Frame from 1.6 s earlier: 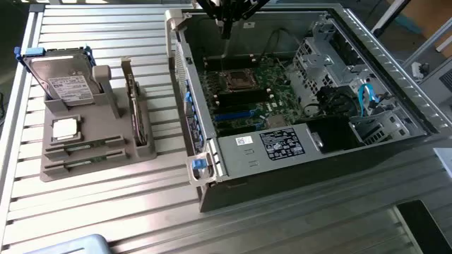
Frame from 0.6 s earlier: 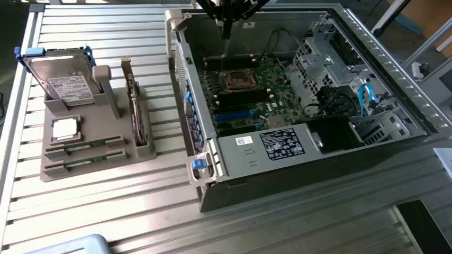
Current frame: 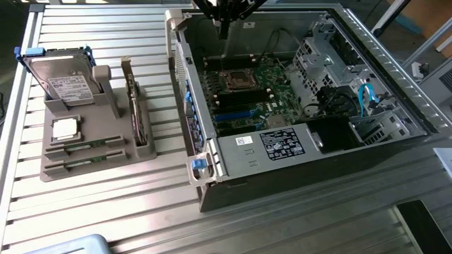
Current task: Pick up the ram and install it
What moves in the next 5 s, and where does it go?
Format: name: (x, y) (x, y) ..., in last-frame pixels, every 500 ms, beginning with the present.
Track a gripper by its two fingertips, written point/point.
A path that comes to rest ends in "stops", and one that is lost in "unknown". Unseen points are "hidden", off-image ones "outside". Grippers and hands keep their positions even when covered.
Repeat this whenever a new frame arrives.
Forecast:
black robot gripper: (220, 38)/(225, 38) (214, 39)/(219, 39) (205, 39)/(210, 39) (194, 40)/(199, 40) (183, 40)/(188, 40) (174, 41)/(179, 41) (162, 42)/(168, 41) (151, 42)/(156, 42) (140, 43)/(145, 43) (128, 44)/(134, 43) (113, 46)/(119, 45)

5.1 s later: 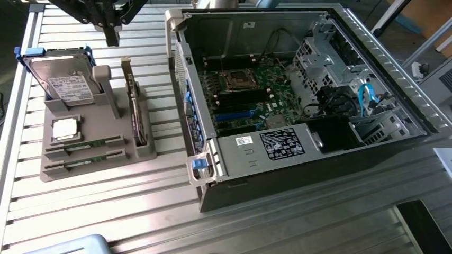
black robot gripper: (110, 46)/(116, 45) (97, 47)/(103, 46) (87, 48)/(93, 48) (81, 49)/(87, 48) (74, 50)/(81, 49) (68, 51)/(74, 50) (61, 52)/(68, 51) (61, 54)/(68, 53) (60, 57)/(67, 56) (60, 59)/(67, 59) (60, 61)/(67, 60)

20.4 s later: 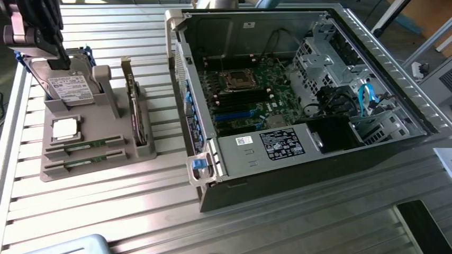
black robot gripper: (60, 69)/(62, 63) (61, 69)/(62, 63) (61, 70)/(62, 65) (61, 73)/(62, 67) (61, 75)/(63, 70) (62, 76)/(63, 71) stops

